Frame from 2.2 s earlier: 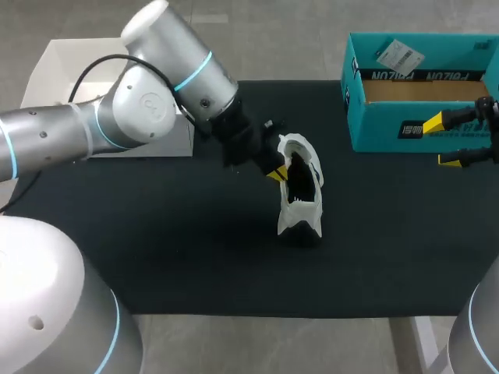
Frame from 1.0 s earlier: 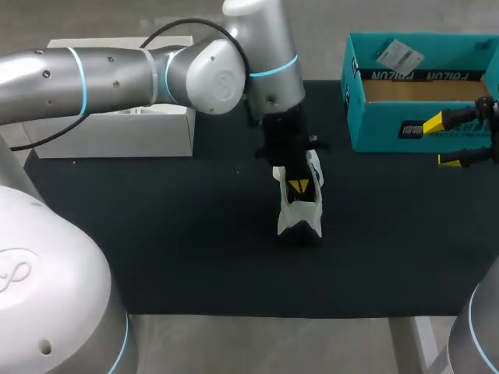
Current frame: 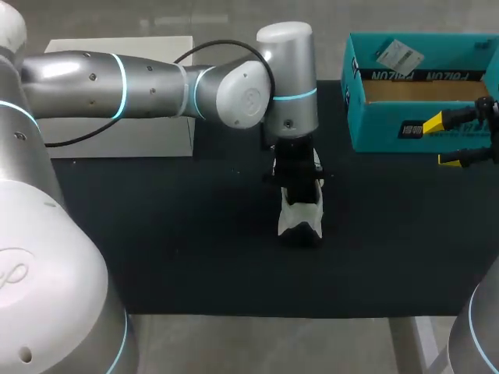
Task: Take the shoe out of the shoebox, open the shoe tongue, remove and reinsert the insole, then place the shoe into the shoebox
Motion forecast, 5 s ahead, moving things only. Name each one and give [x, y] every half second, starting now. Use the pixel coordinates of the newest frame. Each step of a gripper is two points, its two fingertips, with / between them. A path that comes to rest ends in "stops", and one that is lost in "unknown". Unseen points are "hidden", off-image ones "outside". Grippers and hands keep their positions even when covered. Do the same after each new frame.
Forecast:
left gripper: [298, 217]/[302, 217] [297, 217]/[302, 217] [297, 216]/[302, 216] [296, 214]/[301, 214] [296, 212]/[301, 212] [295, 210]/[300, 210] [292, 205]/[302, 204] [289, 200]/[305, 199] [284, 196]/[309, 195] [276, 191]/[319, 191] [279, 179]/[318, 177]

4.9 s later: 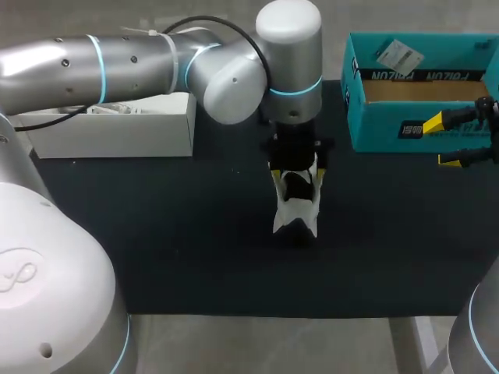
left gripper: [277, 182]/[320, 181] [285, 164]/[308, 162] [274, 162]/[320, 161] [285, 153]/[301, 150] [290, 166]/[293, 166] [292, 159]/[296, 158] [292, 160]/[296, 159] [288, 164]/[292, 162] [295, 167]/[298, 164] [289, 174]/[293, 157] [293, 195]/[296, 173]

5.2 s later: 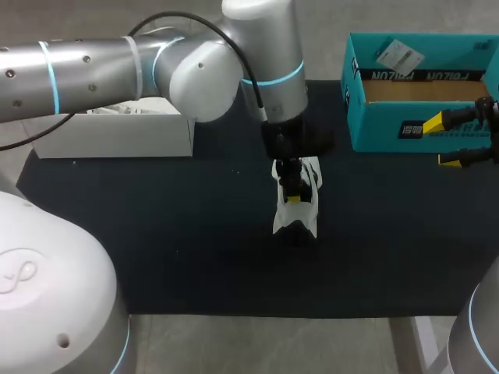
white sneaker with black logo: [296, 189] [296, 189] [296, 190] [296, 189] [297, 179] [296, 152] [285, 117] [282, 110] [271, 99] [242, 81] [201, 63]
left gripper: [294, 203]/[297, 179] [299, 229]/[299, 202] [298, 235]/[298, 211] [297, 236]/[297, 219] [298, 226]/[298, 217] [289, 201]/[291, 191] [275, 164]/[276, 155] [272, 156]/[273, 148] [259, 142]/[261, 134] [226, 120]/[229, 113] [185, 99]/[188, 93]

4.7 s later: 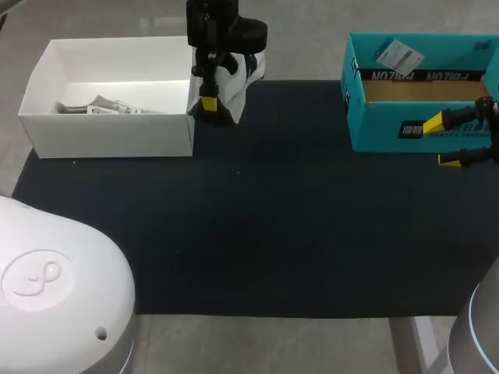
white sneaker with black logo: [228, 75] [182, 54] [135, 37] [104, 35] [81, 24] [68, 17] [69, 15] [75, 15] [81, 16] [88, 23] [95, 31]
left gripper: [211, 111]/[214, 104] [167, 90]/[170, 84] [122, 71]/[125, 65] [86, 66]/[90, 62] [60, 55]/[64, 51] [47, 47]/[51, 42] [48, 44]/[51, 39] [42, 43]/[46, 39] [27, 36]/[33, 33] [28, 36]/[33, 34] [32, 37]/[38, 36]

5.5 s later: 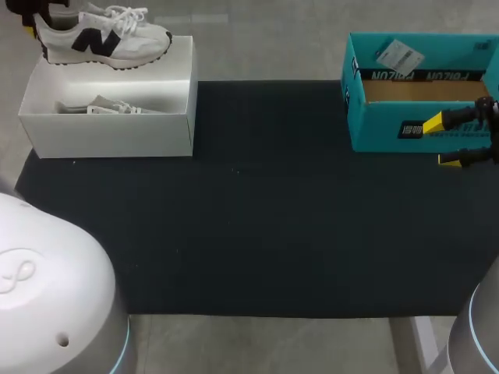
white sneaker with black logo: [102, 40] [109, 57] [115, 74] [120, 90] stops
left gripper: [37, 39]/[42, 38] [45, 56]/[51, 55] [54, 73]/[59, 73] [61, 90]/[66, 90] [63, 96]/[69, 95] [61, 90]/[70, 88] [51, 82]/[77, 82] [44, 77]/[78, 78] [47, 81]/[69, 83] [37, 97]/[59, 97] [42, 108]/[63, 108]

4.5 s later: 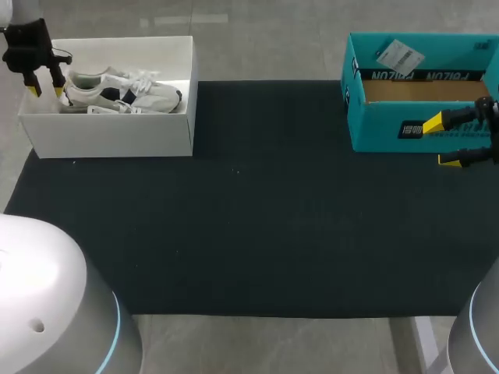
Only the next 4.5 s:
white sneaker with black logo: [114, 121] [114, 121] [114, 121] [114, 121] [116, 117] [109, 92] [101, 66] [90, 36] [83, 21] [95, 17]
left gripper: [37, 97]/[59, 97] [42, 108]/[63, 108] [46, 118]/[66, 118] [48, 123]/[66, 123] [55, 122]/[60, 122] [46, 99]/[52, 98] [38, 76]/[43, 74] [25, 44]/[29, 41] [17, 28]/[21, 25] [28, 24]/[33, 22]

